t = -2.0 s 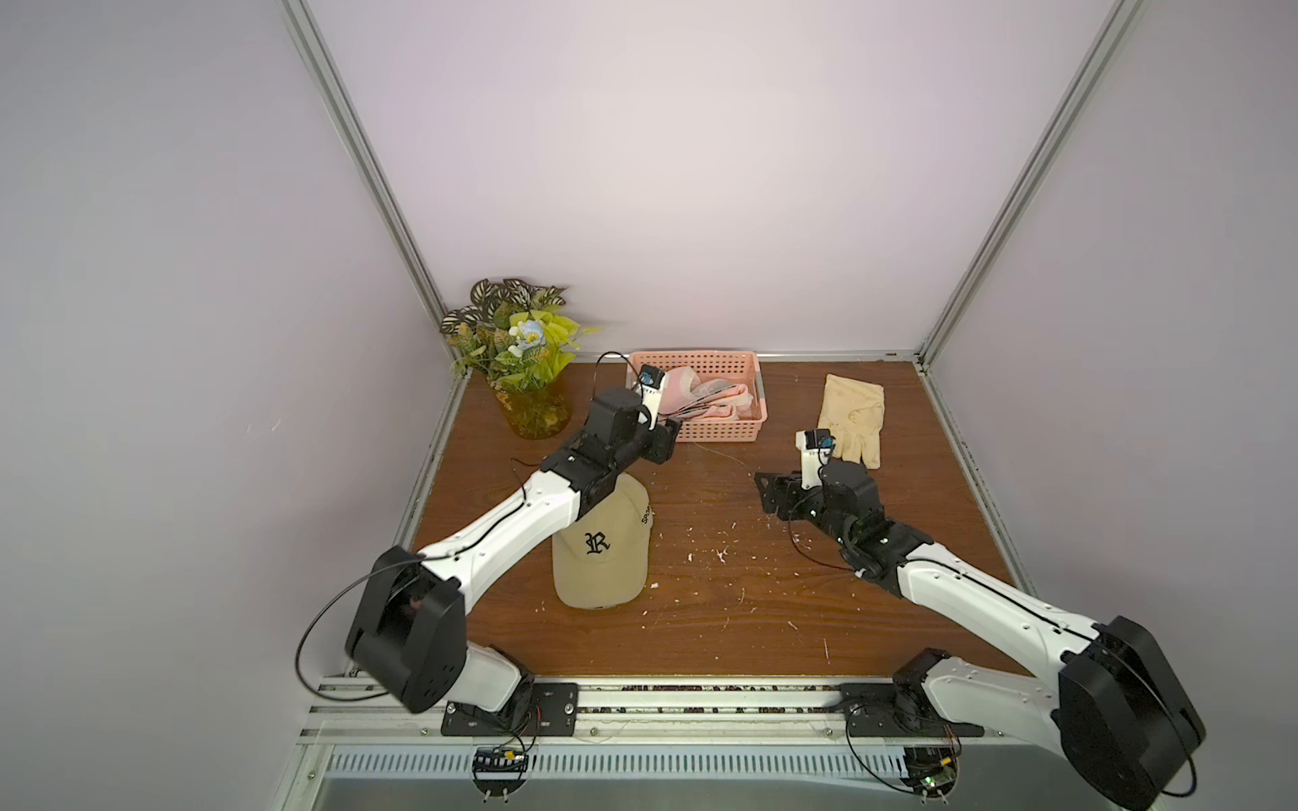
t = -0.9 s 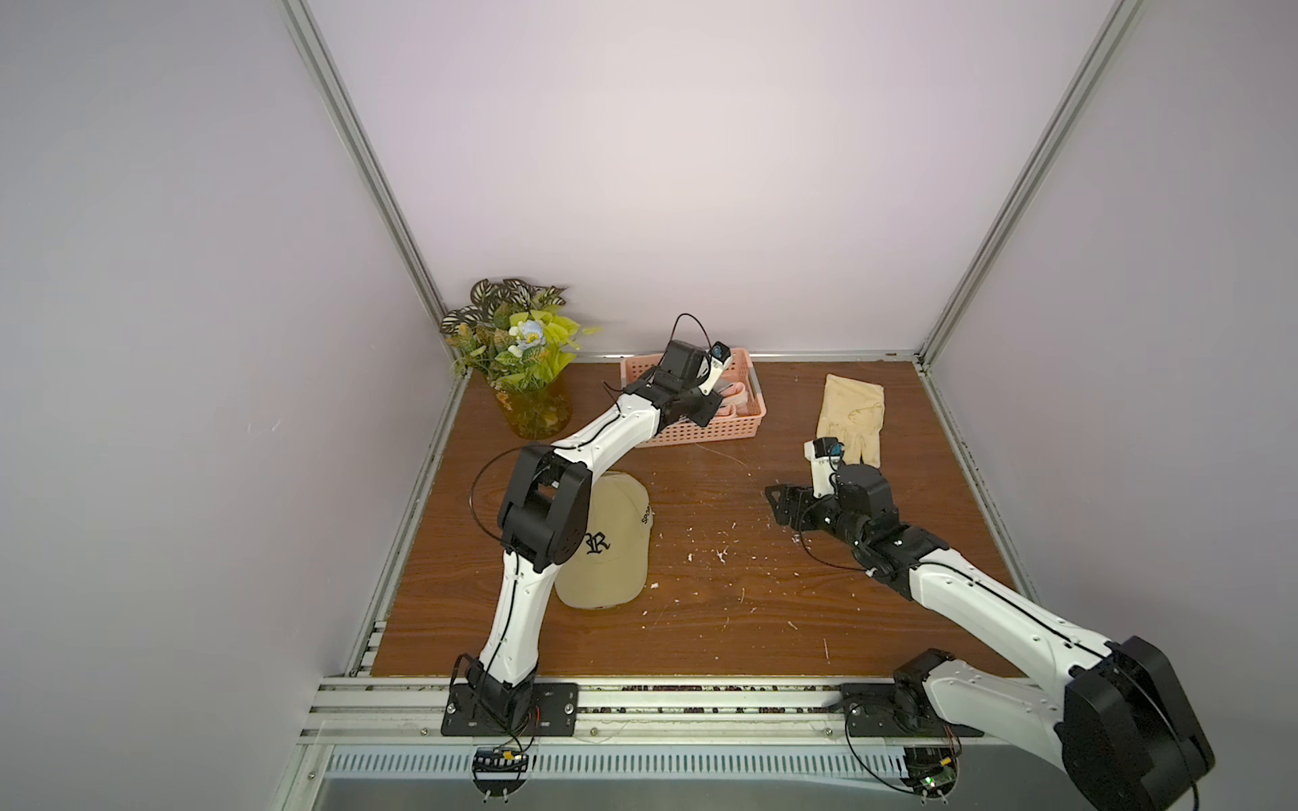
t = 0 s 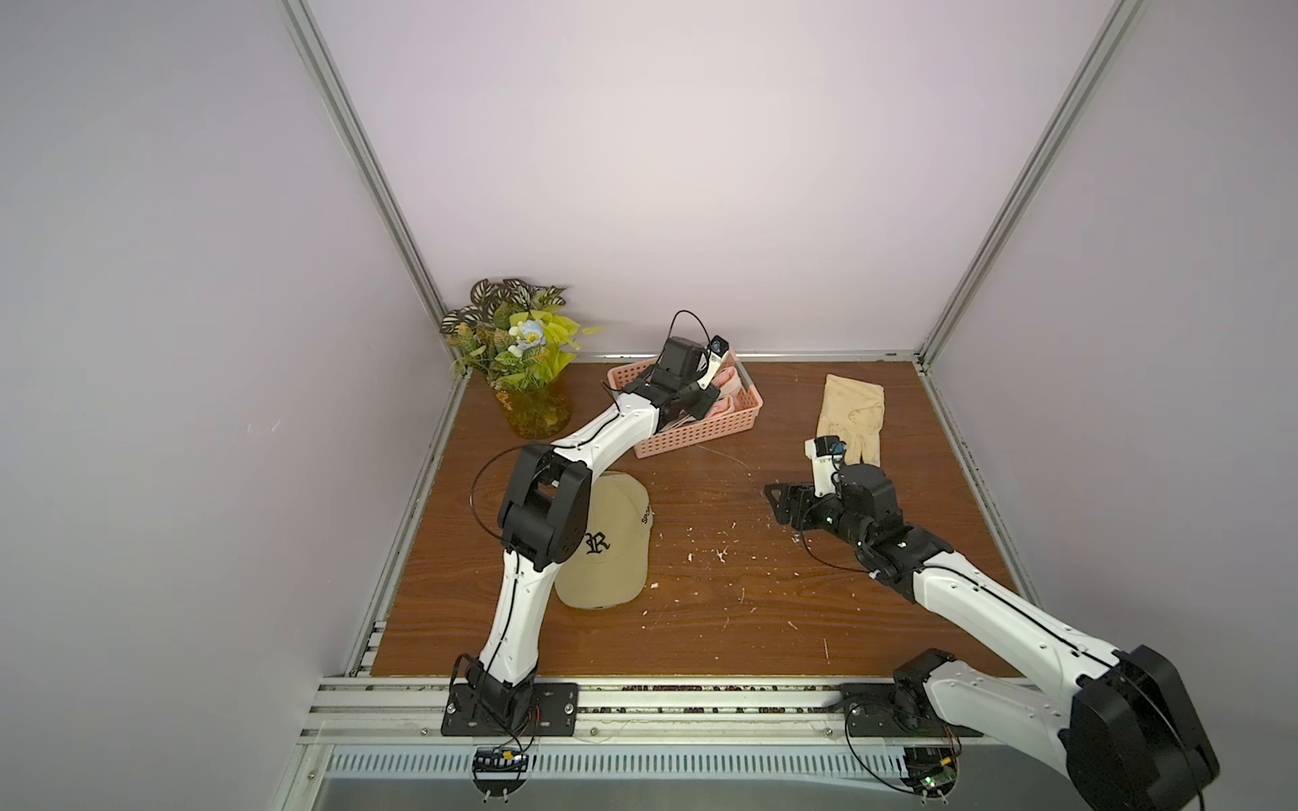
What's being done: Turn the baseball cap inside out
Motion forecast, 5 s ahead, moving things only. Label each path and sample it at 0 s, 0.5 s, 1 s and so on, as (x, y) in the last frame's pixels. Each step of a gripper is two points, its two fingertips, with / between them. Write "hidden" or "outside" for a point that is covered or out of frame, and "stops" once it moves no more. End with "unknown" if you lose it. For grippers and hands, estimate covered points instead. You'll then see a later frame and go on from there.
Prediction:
pink baseball cap: (716, 383) (738, 341) (767, 396) (747, 469) (751, 480) (748, 484) (740, 487) (734, 494) (728, 507) stops
robot's left gripper: (707, 385)/(709, 386) (721, 339)/(723, 341) (743, 403)/(744, 404) (734, 463)/(735, 464) (731, 460)/(740, 468) (698, 483)/(722, 503) (703, 489)/(715, 500) (705, 501)/(706, 503) (695, 513)/(696, 514) stops
robot's right gripper: (764, 488)/(797, 485) (772, 466)/(806, 461) (792, 431)/(831, 419) (770, 454)/(804, 436) (766, 459)/(767, 459) (766, 463)/(768, 462) (756, 466)/(758, 465) (760, 464)/(775, 458) (778, 464)/(808, 456) (743, 500)/(770, 487) (783, 477)/(807, 473)

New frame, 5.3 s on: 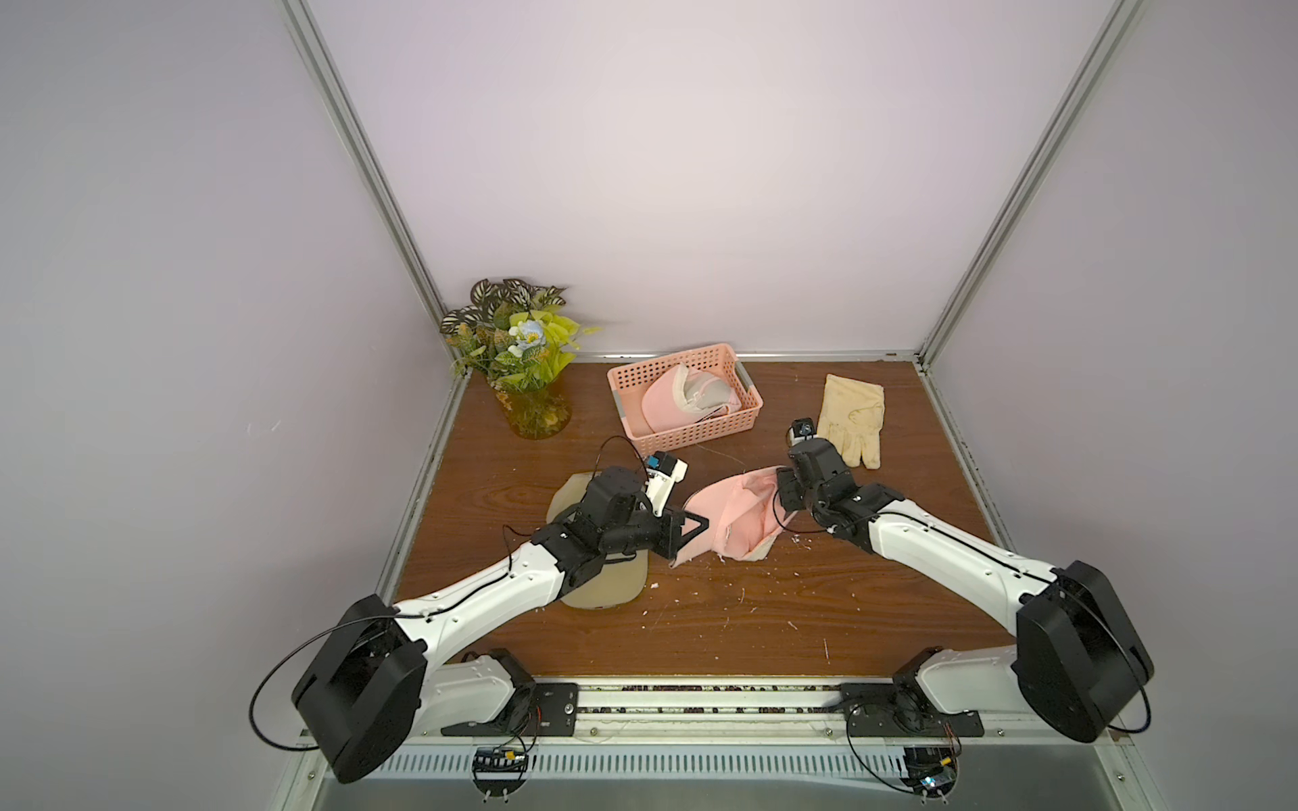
pink baseball cap: (734, 513) (734, 508) (731, 508) (727, 505) (722, 501) (722, 495) (722, 487) (721, 483) (720, 486) (728, 490) (740, 487)
robot's left gripper: (703, 522)/(705, 523) (699, 515)/(701, 516) (701, 516)/(703, 516) (698, 512)/(700, 512) (699, 506)/(700, 507) (697, 502)/(699, 502) (697, 487)/(699, 487) stops
robot's right gripper: (788, 475)/(818, 470) (779, 462)/(818, 452) (756, 468)/(787, 453) (731, 504)/(741, 495) (742, 509)/(761, 503) (740, 501)/(761, 495) (733, 494)/(756, 489) (733, 486)/(741, 484) (742, 492)/(743, 492) (763, 486)/(763, 486) (795, 487)/(796, 487)

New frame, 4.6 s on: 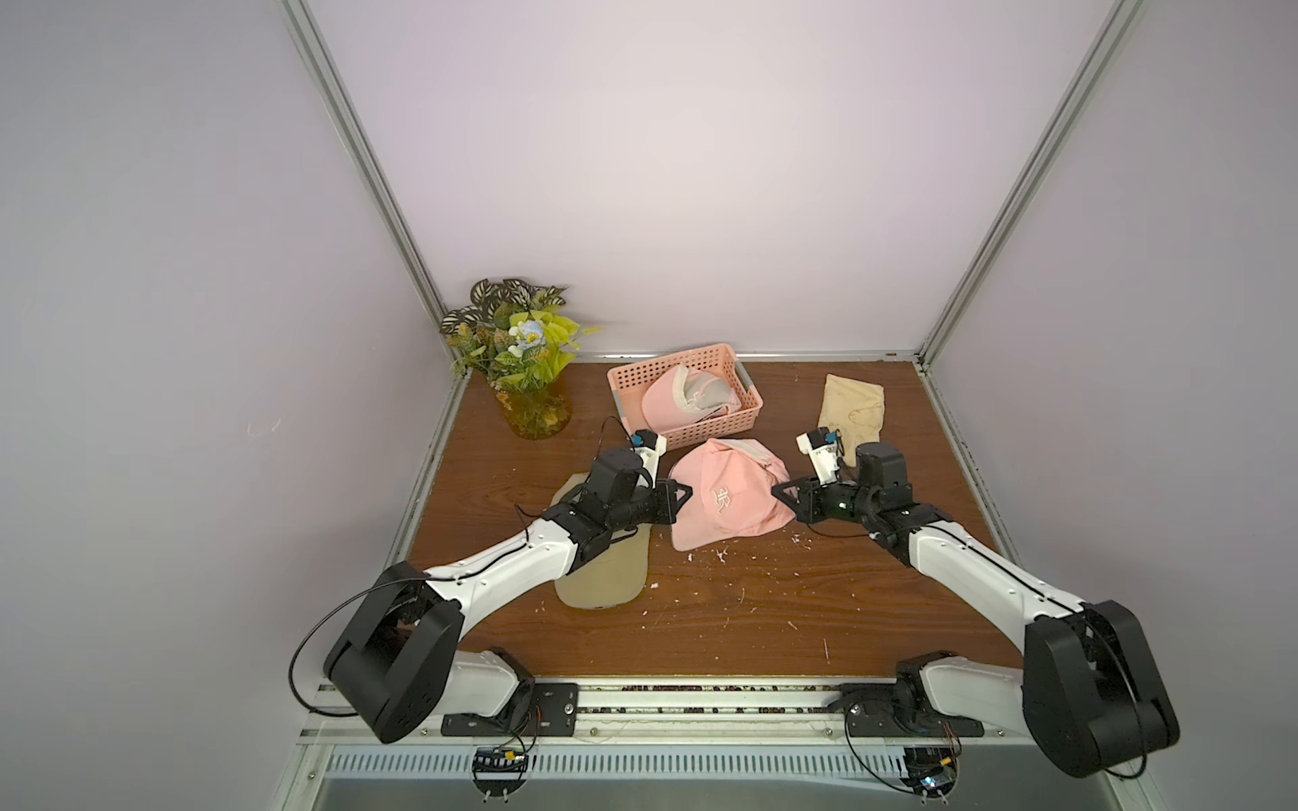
pink baseball cap: (730, 491) (742, 487) (740, 468) (738, 449) (737, 432) (740, 427) (750, 434) (749, 450) (723, 482) (717, 483) (713, 476)
robot's left gripper: (685, 491)/(687, 491) (694, 487)/(696, 487) (711, 481)/(713, 480) (706, 430)/(708, 428) (712, 439)/(713, 436) (718, 438)/(720, 433) (711, 442)/(731, 419) (671, 437)/(710, 454) (677, 454)/(701, 477) (691, 475)/(693, 477) (687, 464)/(689, 466)
robot's right gripper: (774, 487)/(774, 487) (800, 487)/(800, 487) (786, 471)/(803, 465) (747, 509)/(769, 477) (733, 504)/(757, 471) (758, 465)/(760, 463) (789, 451)/(791, 449) (783, 448)/(786, 447) (761, 471)/(763, 469) (750, 483)/(757, 475) (741, 495)/(753, 473)

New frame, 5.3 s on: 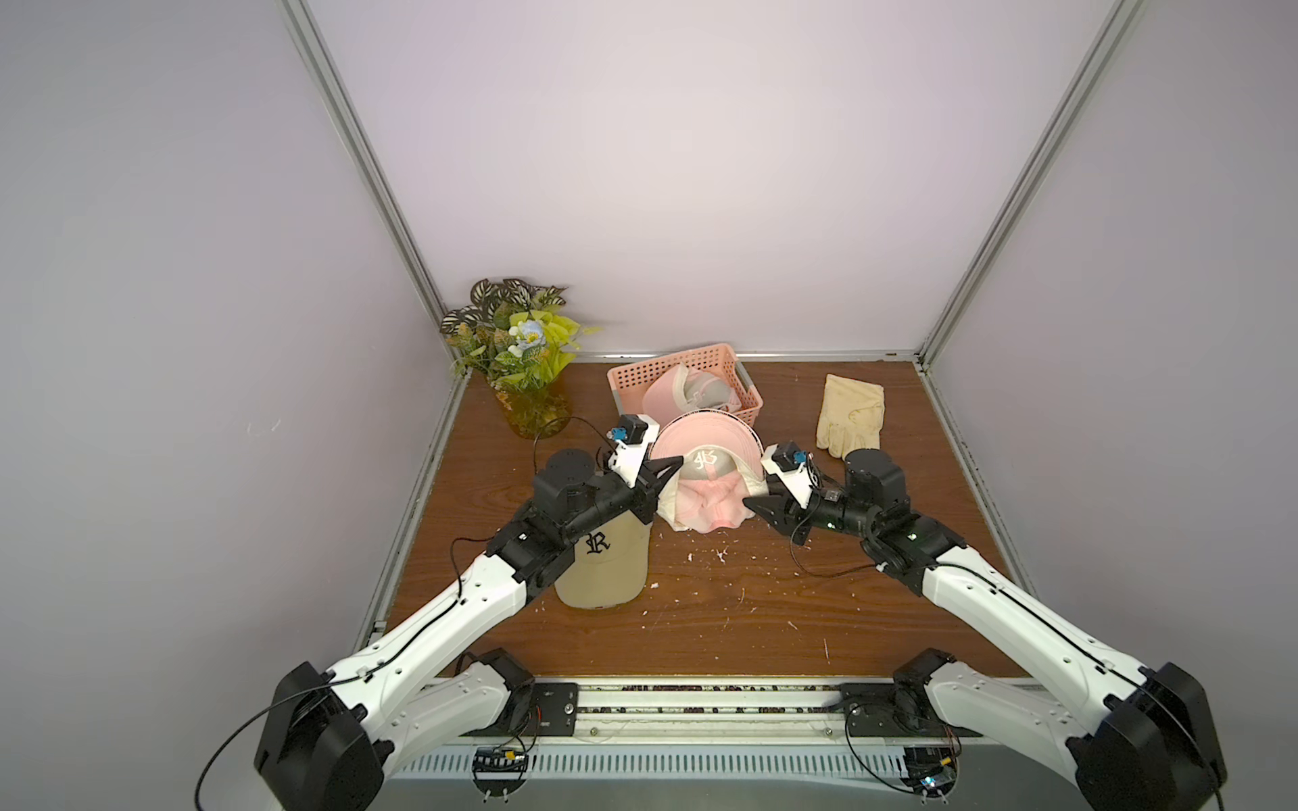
pink baseball cap: (708, 472) (702, 470) (699, 465) (700, 457) (709, 446) (712, 434) stops
robot's left gripper: (680, 458)/(682, 460) (674, 451)/(676, 453) (674, 446)/(676, 447) (667, 438)/(669, 439) (671, 436)/(673, 437) (678, 427)/(680, 427) (672, 422)/(674, 422) (675, 420)/(677, 420) (685, 425)/(687, 425) (683, 421)/(685, 421) (676, 419)/(678, 419)
robot's right gripper: (743, 501)/(751, 484) (735, 518)/(739, 503) (729, 520)/(730, 509) (743, 478)/(744, 477) (775, 447)/(776, 447) (766, 459)/(778, 458) (766, 470)/(781, 469) (742, 483)/(765, 475) (749, 475)/(770, 463) (767, 475)/(775, 473) (779, 465)/(807, 455)

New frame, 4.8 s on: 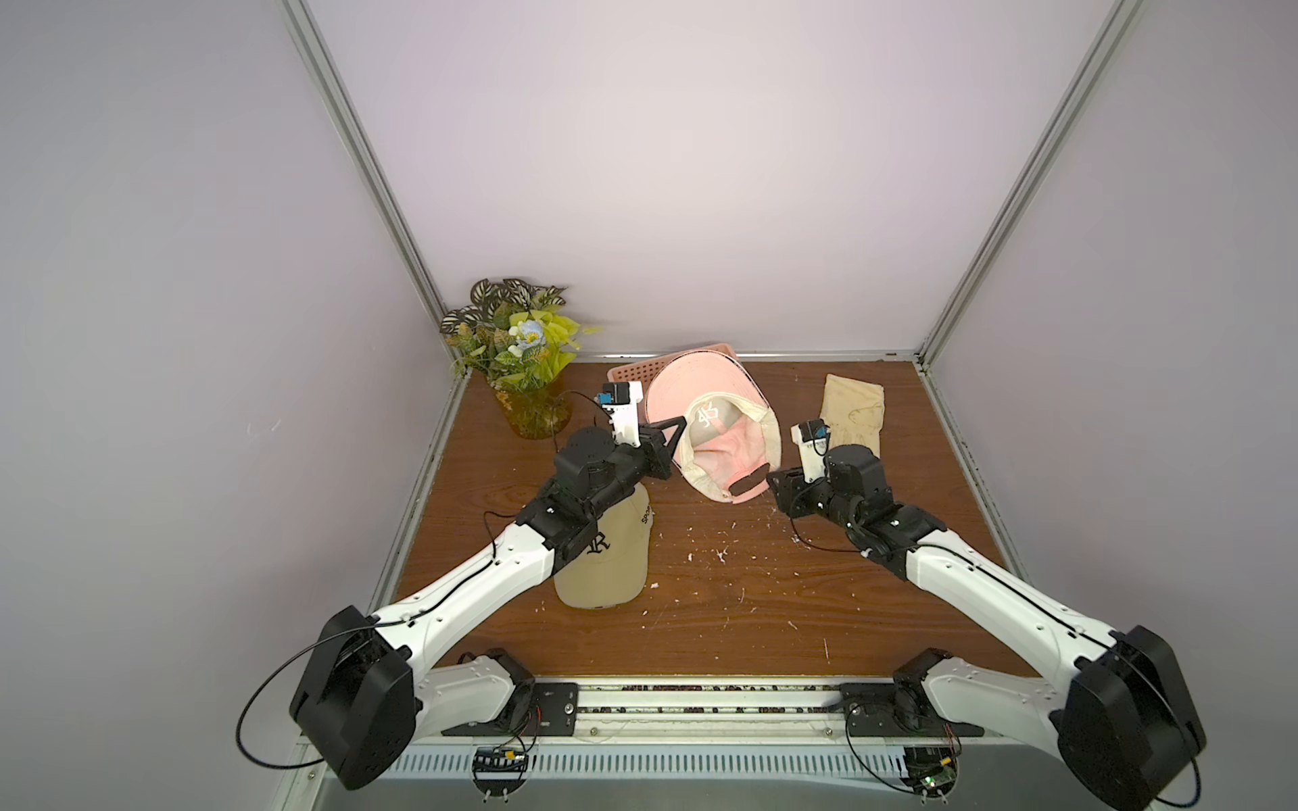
pink baseball cap: (714, 428) (709, 430) (711, 421) (719, 414) (731, 424) (737, 435) (739, 446) (746, 455) (745, 457) (741, 455) (737, 449)
robot's left gripper: (679, 420)/(681, 420) (674, 425)/(676, 425) (677, 421)/(678, 420) (687, 424)/(689, 423) (694, 423)/(696, 423) (699, 419)/(702, 419) (707, 431)/(709, 432) (715, 441)/(717, 442) (712, 441)/(714, 441) (706, 440)/(708, 440) (697, 435)/(699, 435)
robot's right gripper: (767, 475)/(790, 470) (775, 474)/(801, 456) (723, 504)/(742, 476) (715, 477)/(722, 469) (697, 504)/(697, 503) (708, 511)/(725, 484) (729, 464)/(744, 452) (722, 439)/(735, 431) (711, 470)/(736, 451) (722, 466)/(748, 448) (749, 464)/(779, 453)

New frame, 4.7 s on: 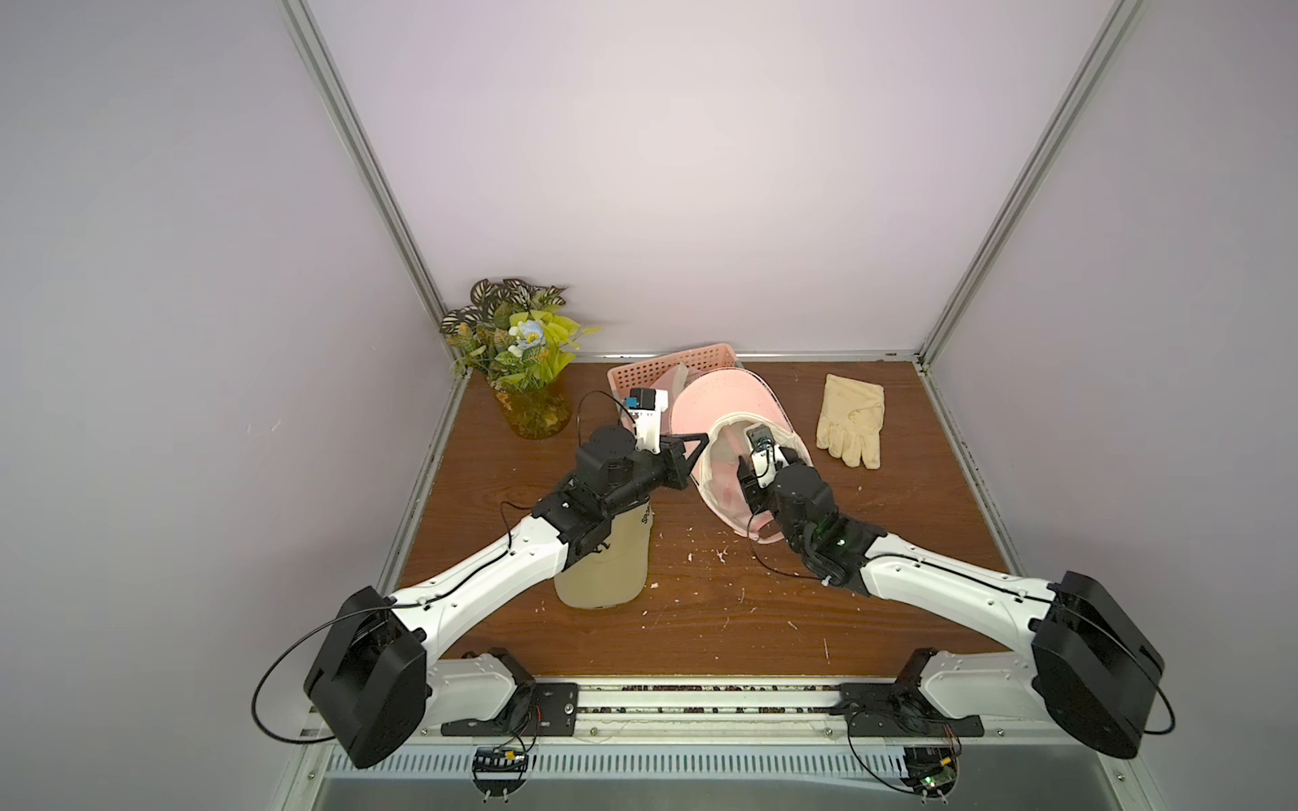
pink baseball cap: (740, 452) (735, 447) (726, 440) (724, 435) (726, 430) (731, 429) (738, 433) (748, 432) (756, 442) (726, 484) (696, 525)
robot's left gripper: (703, 437)/(705, 438) (695, 434)/(697, 434) (690, 423)/(692, 424) (684, 411)/(686, 413) (692, 416)/(694, 418) (697, 420)/(699, 422) (705, 426)/(708, 429) (683, 438)/(712, 478) (647, 452)/(678, 476) (619, 470)/(654, 477) (616, 471)/(652, 477)
robot's right gripper: (740, 457)/(768, 445) (737, 466)/(769, 452) (748, 433)/(783, 422) (789, 407)/(811, 411) (783, 413)/(788, 428) (782, 416)/(785, 432) (779, 418)/(781, 426) (789, 417)/(790, 418) (782, 429)/(782, 429) (728, 476)/(729, 475) (723, 505)/(723, 505)

